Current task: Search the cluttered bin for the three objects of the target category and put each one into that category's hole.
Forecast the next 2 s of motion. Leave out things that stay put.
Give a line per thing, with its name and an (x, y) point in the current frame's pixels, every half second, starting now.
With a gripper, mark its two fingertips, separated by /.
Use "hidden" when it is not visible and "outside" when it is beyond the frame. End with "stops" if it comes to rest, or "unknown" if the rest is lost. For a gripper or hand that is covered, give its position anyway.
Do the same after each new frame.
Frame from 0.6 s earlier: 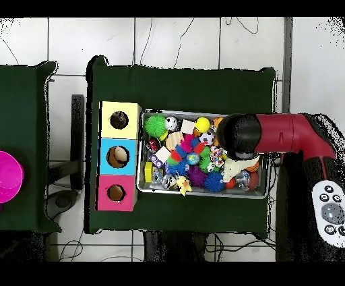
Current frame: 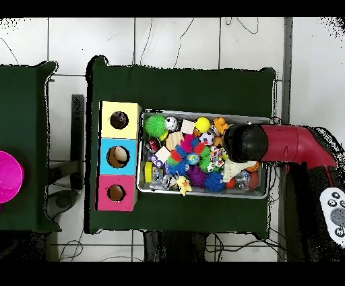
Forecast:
gripper: (236, 135)/(248, 135) (227, 140)/(238, 140) (217, 147)/(227, 146) (212, 152)/(223, 151) (211, 157)/(221, 155)

